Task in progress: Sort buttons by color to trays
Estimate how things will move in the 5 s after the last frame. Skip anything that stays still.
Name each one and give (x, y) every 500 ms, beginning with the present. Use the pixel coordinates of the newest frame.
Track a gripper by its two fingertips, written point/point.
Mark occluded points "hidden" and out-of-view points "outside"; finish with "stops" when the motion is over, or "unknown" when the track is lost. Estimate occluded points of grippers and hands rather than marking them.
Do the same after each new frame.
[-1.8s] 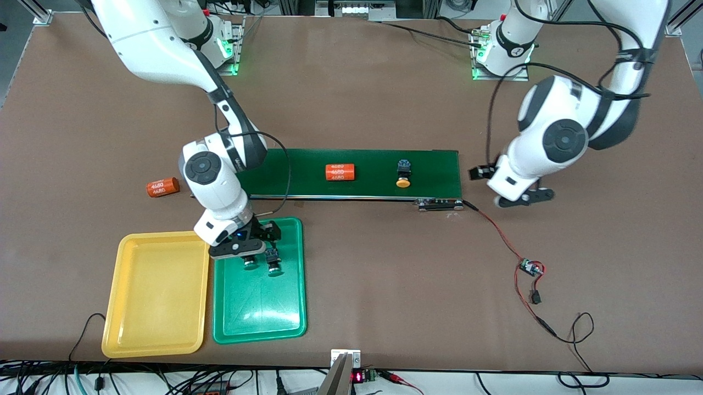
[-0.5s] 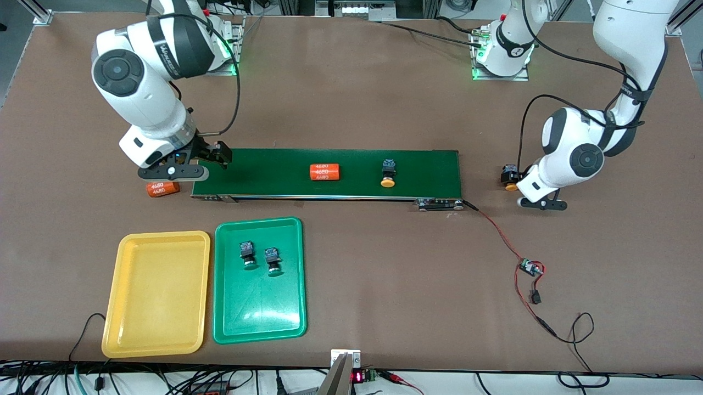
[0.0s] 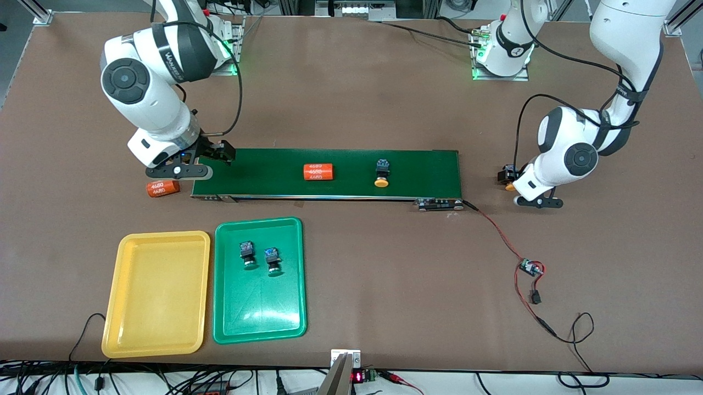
orange cylinder: (317, 172) (311, 172) (304, 172) (297, 172) (291, 172) (284, 171) (277, 171) (270, 171) (263, 171) (256, 171) (250, 171)
yellow push button: (381, 173) (375, 173) (368, 173) (361, 173) (354, 173) (347, 173) (340, 173) (333, 173) (326, 173) (319, 172) (313, 172)
yellow push button: (510, 178) (508, 176) (477, 179) (449, 180) (435, 178) (421, 175) (410, 173) (403, 173) (397, 173) (390, 173) (383, 173)
robot's left gripper: (502, 180)/(530, 181) (502, 175)/(515, 176) (502, 180)/(516, 181) (433, 172)/(446, 172) (416, 170)/(429, 171) (415, 171)/(446, 171) (499, 164)/(536, 164) (572, 118)/(617, 119) (585, 137)/(632, 139) (583, 147)/(630, 149) (579, 150)/(626, 153)
robot's right gripper: (192, 164)/(227, 164) (149, 160)/(184, 162) (89, 132)/(126, 133) (107, 148)/(144, 150) (111, 154)/(148, 156) (111, 155)/(148, 157) (112, 155)/(149, 157) (117, 156)/(154, 158) (121, 158)/(158, 159) (137, 161)/(174, 161) (173, 171)/(208, 173)

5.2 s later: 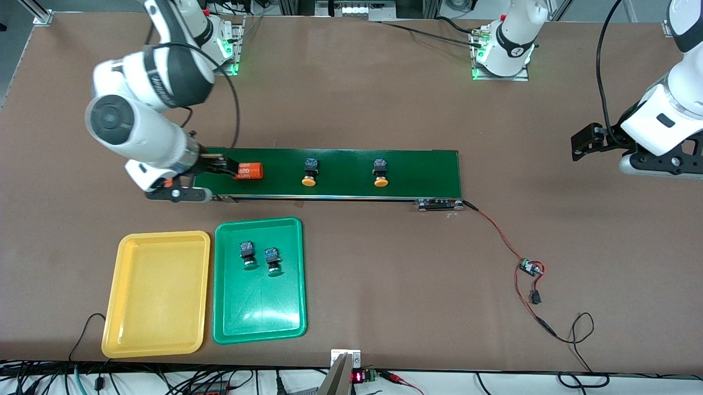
orange cylinder: (247, 171) hidden hidden (225, 171) (219, 171) (212, 171) (207, 170) (201, 170) (190, 172) (178, 173) (176, 162)
yellow push button: (310, 172) (303, 172) (297, 172) (290, 172) (283, 172) (273, 175) (224, 199) (199, 216) hidden hidden hidden
yellow push button: (380, 173) (374, 173) (367, 173) (360, 173) (353, 172) (347, 172) (340, 172) (334, 172) (327, 172) (320, 172) (313, 172)
robot's right gripper: (196, 172)/(230, 174) (240, 176)/(272, 179) (267, 176)/(298, 179) (271, 173)/(300, 175) (276, 174)/(295, 176) (270, 175)/(283, 175) (218, 200)/(233, 200) (180, 227)/(195, 225) (138, 244)/(153, 241) (129, 255)/(144, 253) (125, 260)/(140, 258)

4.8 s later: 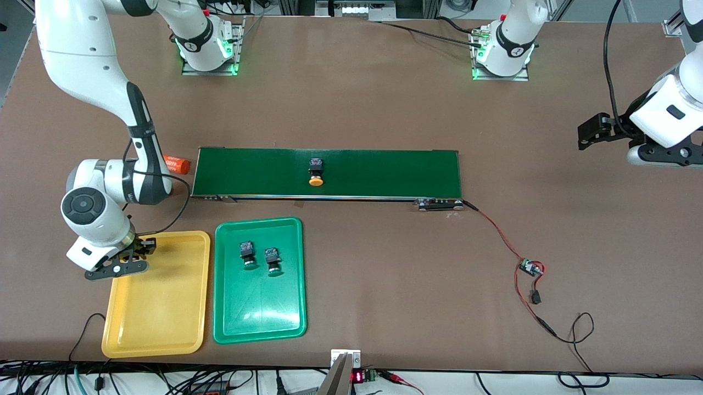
orange cylinder: (175, 165) (178, 155) hidden hidden hidden hidden (181, 146) stops
yellow push button: (315, 172) (309, 172) (302, 172) (296, 172) (290, 172) (283, 172) (277, 172) (272, 172) (261, 176) (236, 195) (211, 216)
robot's right gripper: (126, 259)/(142, 257) (125, 261)/(143, 258) (119, 263)/(150, 258) (140, 244)/(174, 241) (186, 210)/(218, 212) (224, 177)/(254, 179) (240, 164)/(270, 165) (250, 160)/(279, 159) (257, 166)/(273, 164) (243, 177)/(255, 175) (207, 210)/(221, 208)

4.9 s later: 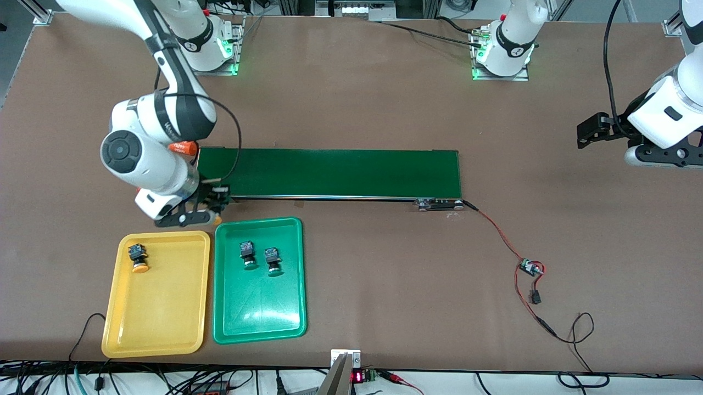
yellow push button: (215, 211) (186, 243) (167, 256) (173, 262) stops
robot's right gripper: (212, 202)/(226, 201) (185, 239)/(199, 238) (162, 251)/(175, 250) (166, 256)/(179, 255) (151, 258)/(182, 255) (124, 241)/(159, 238) (67, 197)/(107, 196) (34, 141)/(79, 141) (44, 131)/(87, 130) (44, 131)/(87, 132) (48, 140)/(91, 140)

